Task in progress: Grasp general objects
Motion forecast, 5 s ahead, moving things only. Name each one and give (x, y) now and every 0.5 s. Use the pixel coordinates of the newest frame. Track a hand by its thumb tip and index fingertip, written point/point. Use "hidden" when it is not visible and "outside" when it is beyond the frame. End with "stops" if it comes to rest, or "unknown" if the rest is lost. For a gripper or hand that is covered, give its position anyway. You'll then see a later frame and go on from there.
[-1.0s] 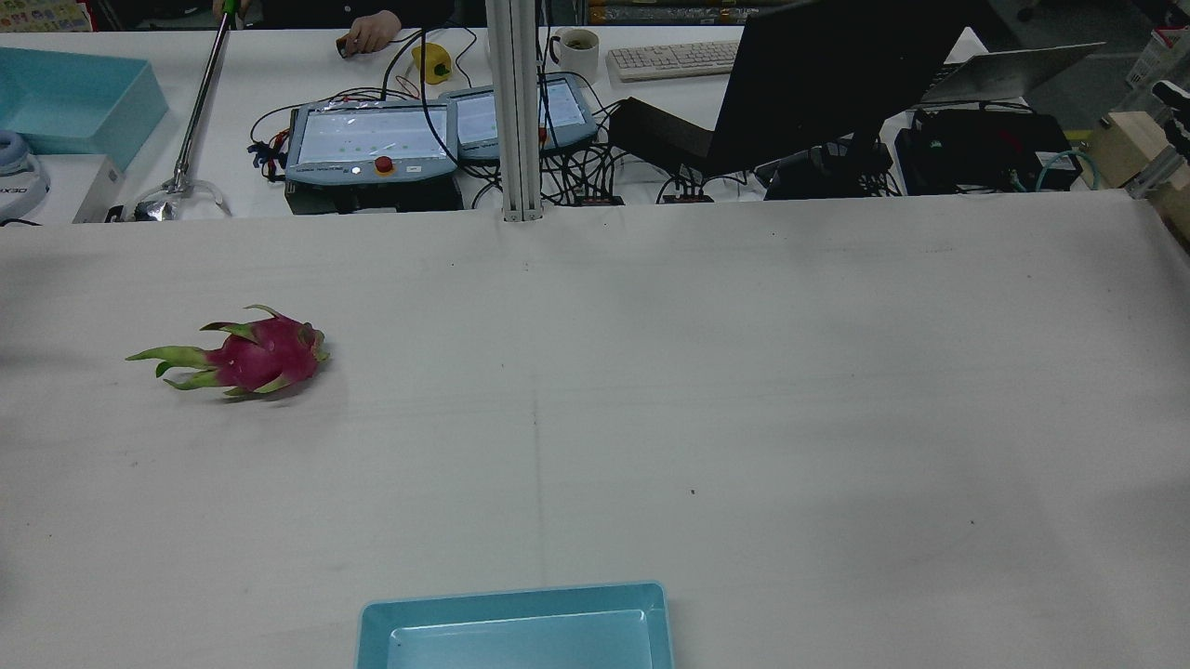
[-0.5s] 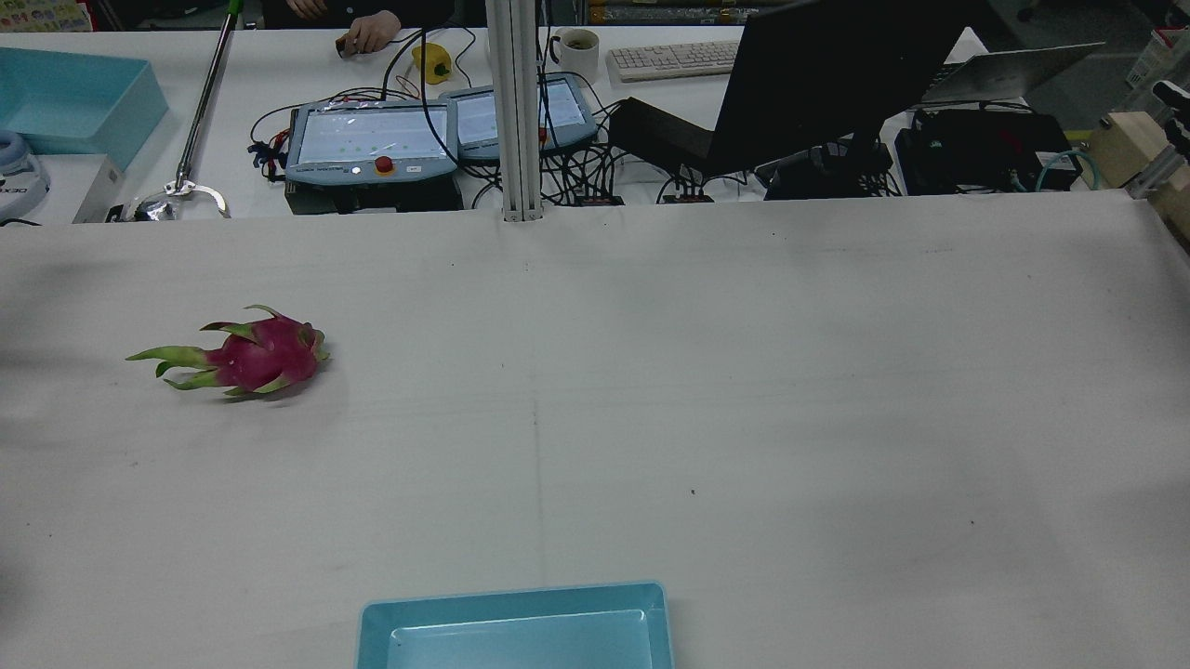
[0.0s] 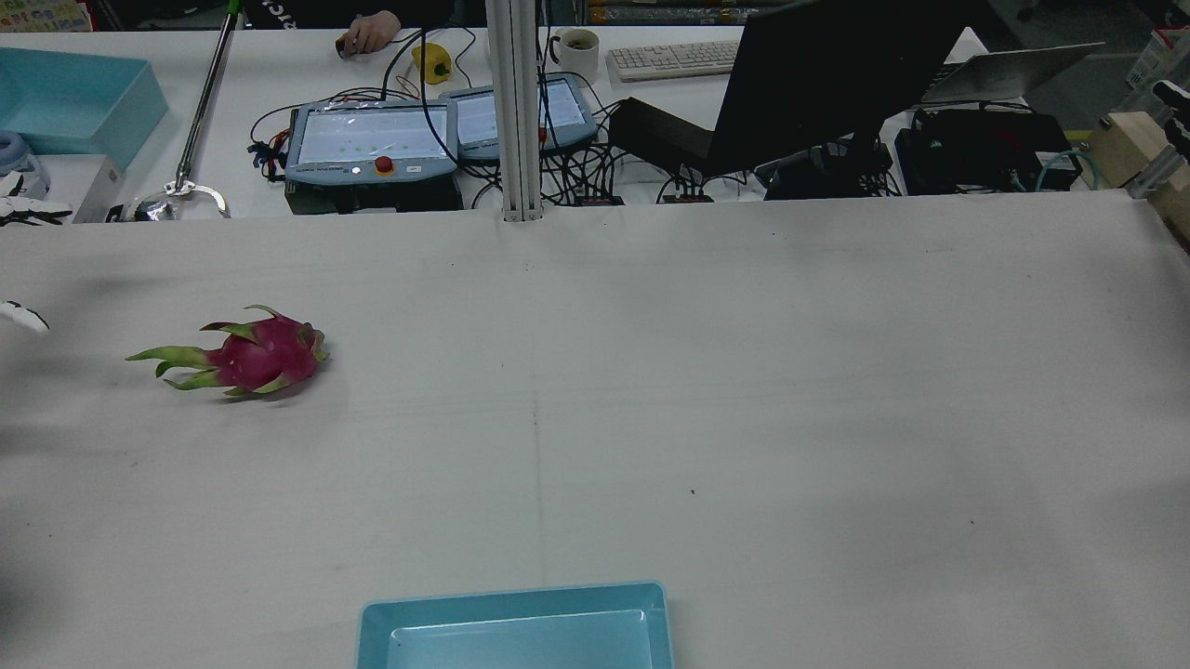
pink dragon fruit: (253, 357) (253, 357) (253, 357) (253, 357) (253, 357) (256, 360) (258, 362) (264, 379) (276, 379) (381, 383) (442, 407)
five-fingered robot hand: (48, 331)/(72, 212) (80, 355)/(104, 224) (111, 380)/(135, 235) (170, 398)/(197, 258) (231, 409)/(262, 282) (254, 412)/(283, 293) (276, 414)/(304, 304) (267, 438)/(298, 342) (276, 439)/(311, 347) (372, 433)/(421, 353) (422, 458)/(496, 380)

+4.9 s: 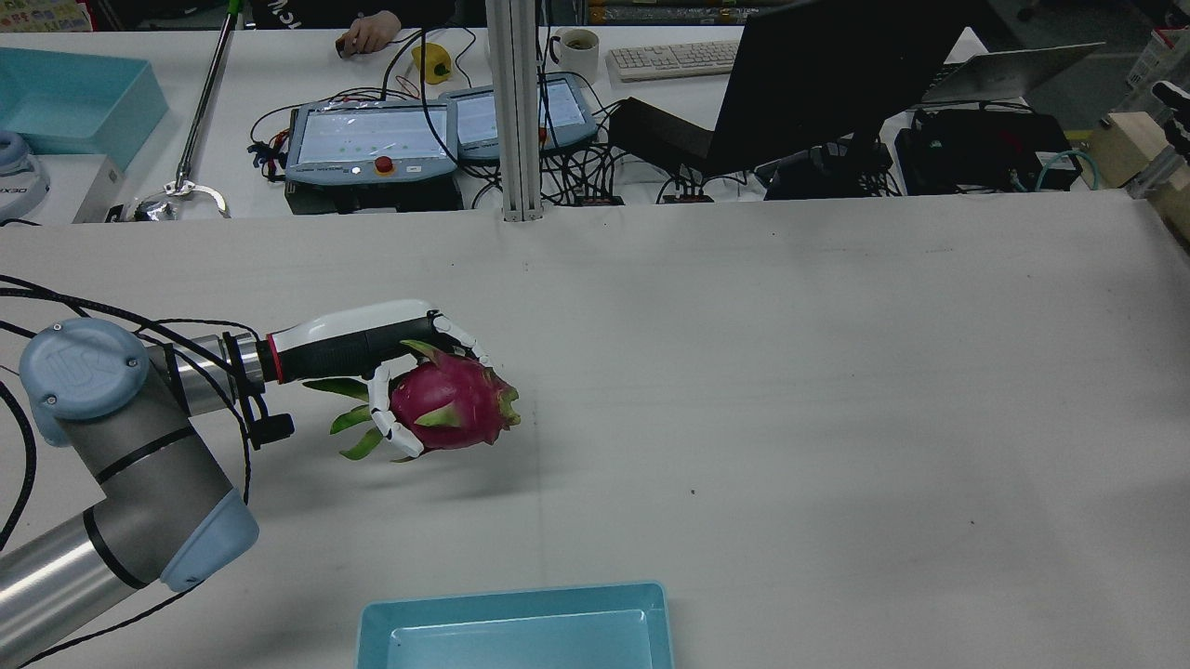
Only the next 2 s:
pink dragon fruit: (441, 403) (452, 433) (491, 551) (521, 628) (537, 655)
five-fingered robot hand: (422, 453)/(493, 375) (423, 485)/(514, 409) (452, 603)/(560, 536) (469, 667)/(594, 622) (470, 667)/(614, 654)

